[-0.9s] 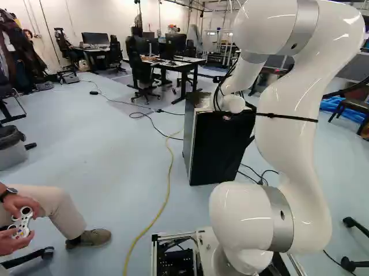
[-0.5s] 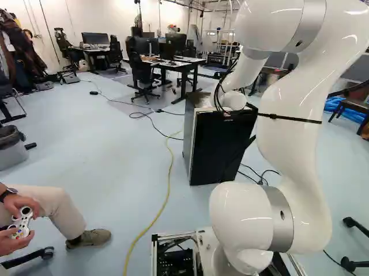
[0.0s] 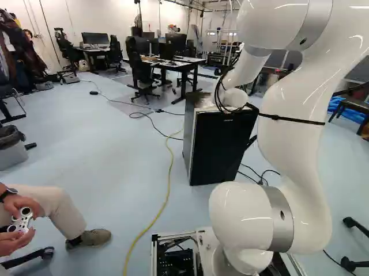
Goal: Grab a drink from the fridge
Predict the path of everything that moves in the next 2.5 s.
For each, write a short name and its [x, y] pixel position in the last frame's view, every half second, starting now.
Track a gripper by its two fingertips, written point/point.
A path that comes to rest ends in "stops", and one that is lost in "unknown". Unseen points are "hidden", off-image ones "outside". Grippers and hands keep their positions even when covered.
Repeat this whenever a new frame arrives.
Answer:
robot's right gripper: [216, 88]/[223, 89] [215, 89]/[222, 89] [212, 91]/[219, 91] [208, 96]/[215, 96] [203, 105]/[211, 105] [200, 114]/[208, 114]

